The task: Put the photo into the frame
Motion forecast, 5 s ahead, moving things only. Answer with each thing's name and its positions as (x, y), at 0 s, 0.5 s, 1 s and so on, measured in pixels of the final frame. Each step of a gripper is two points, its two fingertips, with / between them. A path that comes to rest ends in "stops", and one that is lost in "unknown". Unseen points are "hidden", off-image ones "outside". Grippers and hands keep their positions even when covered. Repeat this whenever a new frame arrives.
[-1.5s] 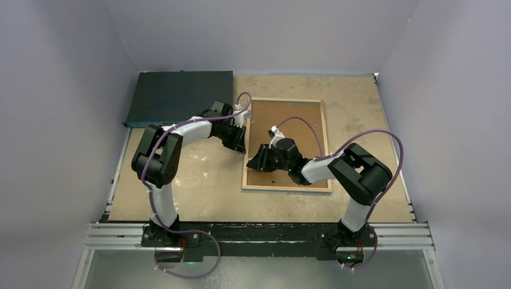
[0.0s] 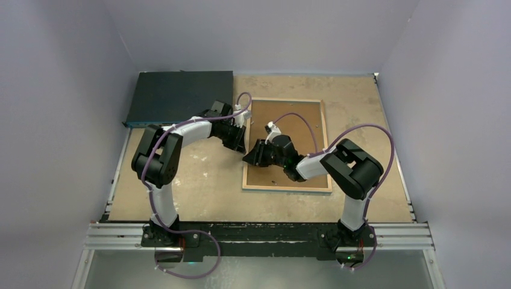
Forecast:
robot's left gripper: (245, 152)/(246, 152) (243, 149)/(244, 149) (245, 136)/(246, 136) stops
robot's right gripper: (243, 158)/(248, 158) (250, 140)/(256, 139) (253, 126)/(259, 128) (250, 127)/(256, 129) (248, 120)/(254, 123) (247, 120)/(253, 124) (245, 120)/(252, 124) stops

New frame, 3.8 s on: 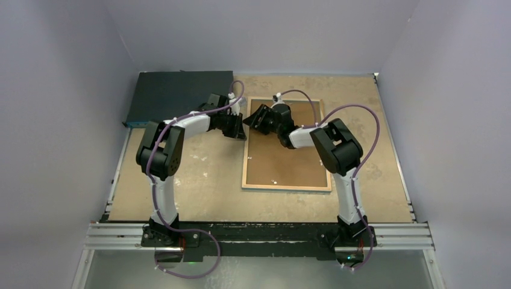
robot's right gripper: (243, 121)/(250, 125) (244, 120)/(252, 124) (243, 120)/(251, 123) (242, 120)/(250, 123) (250, 134)/(260, 135) (263, 167)/(271, 165) (266, 177)/(274, 175) (266, 181)/(273, 179) (265, 182)/(272, 179) (265, 184)/(271, 181) (266, 177)/(272, 174)

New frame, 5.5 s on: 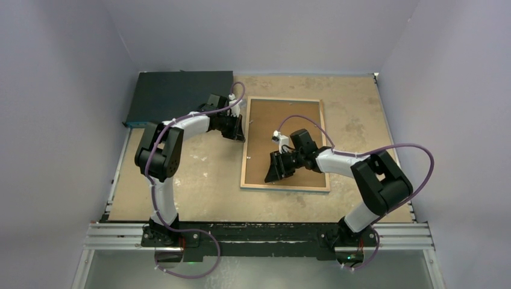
wooden picture frame with brown backing: (285, 144) (285, 144) (286, 144) (286, 144) (286, 144) (286, 144) (288, 144) (291, 137) (291, 136) (291, 137) (294, 145)
robot's left gripper: (244, 140)/(245, 140) (244, 140)/(245, 140) (245, 141)/(245, 141) (242, 138)/(243, 138) (241, 152)/(244, 157) (251, 183)/(252, 192) (249, 180)/(250, 189) (241, 157)/(243, 165) (238, 154)/(241, 161) (232, 160)/(235, 167) (230, 159)/(233, 164)
robot's right gripper: (265, 181)/(270, 179) (264, 184)/(268, 182) (265, 185)/(269, 183) (257, 165)/(264, 163) (270, 74)/(284, 76) (282, 90)/(296, 91) (293, 98)/(302, 99) (310, 124)/(322, 128) (312, 72)/(325, 78) (317, 93)/(327, 97) (325, 110)/(334, 115)

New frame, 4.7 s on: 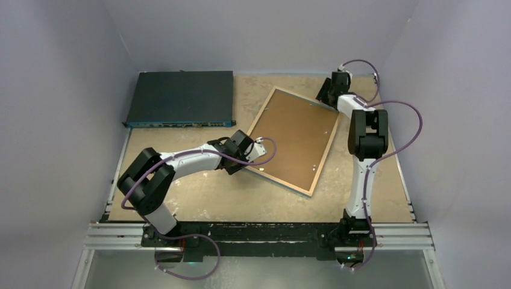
wooden picture frame with brown backing: (291, 138) (298, 151) (306, 145) (306, 145) (310, 144) (310, 144) (306, 149) (299, 157) (295, 161) stops
robot's left gripper: (231, 162)/(234, 168) (229, 154)/(231, 159) (238, 134)/(241, 139) (234, 142)/(239, 147) (238, 149)/(242, 154) (238, 148)/(243, 153) (240, 142)/(245, 147) (236, 136)/(241, 140) (237, 129)/(241, 133) (238, 132)/(242, 134) (233, 144)/(236, 145)
robot's right gripper: (318, 98)/(327, 102) (330, 120)/(339, 127) (324, 142)/(335, 150) (341, 112)/(352, 123) (346, 115)/(356, 128) (350, 113)/(360, 124) (347, 122)/(358, 133) (343, 144)/(353, 155) (333, 145)/(346, 157) (277, 127)/(286, 127) (257, 127)/(263, 123)

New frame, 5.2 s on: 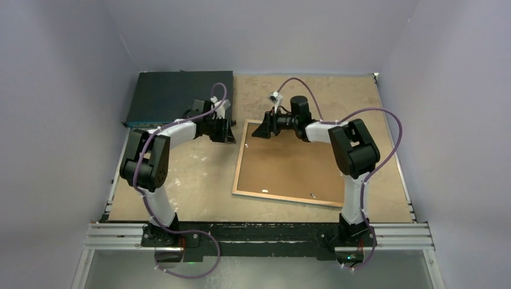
robot's left gripper: (232, 141)/(236, 141) (236, 145)/(239, 145) (238, 147)/(240, 147) (240, 148)/(242, 148) (242, 149)/(243, 149) (242, 149)/(243, 149) (242, 149)/(243, 149) (241, 149)/(243, 149) (240, 147)/(242, 147) (233, 144)/(236, 146) (247, 180)/(248, 188)
robot's right gripper: (252, 135)/(257, 130) (247, 144)/(252, 139) (244, 148)/(249, 143) (243, 148)/(248, 143) (243, 148)/(247, 144) (243, 148)/(247, 144) (243, 148)/(246, 144) (242, 148)/(245, 145) (240, 148)/(244, 143) (263, 124)/(275, 119) (276, 111)/(290, 110)

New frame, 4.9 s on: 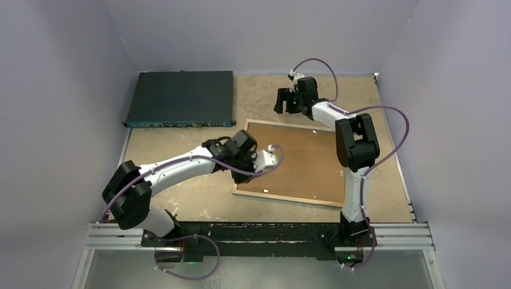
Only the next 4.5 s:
wooden picture frame with brown backing: (293, 162) (293, 162) (296, 155) (308, 155) (298, 157) (292, 161) stops
robot's left gripper: (247, 174)/(248, 181) (245, 187)/(244, 202) (242, 165)/(243, 178) (246, 143)/(249, 154) (244, 119)/(249, 128) (245, 121)/(250, 126) (249, 131)/(252, 132) stops
robot's right gripper: (275, 109)/(290, 108) (279, 114)/(293, 113) (289, 117)/(302, 118) (318, 124)/(331, 128) (322, 139)/(335, 144) (322, 133)/(336, 141) (278, 118)/(288, 121) (259, 122)/(266, 123) (253, 129)/(260, 130) (252, 131)/(259, 131)

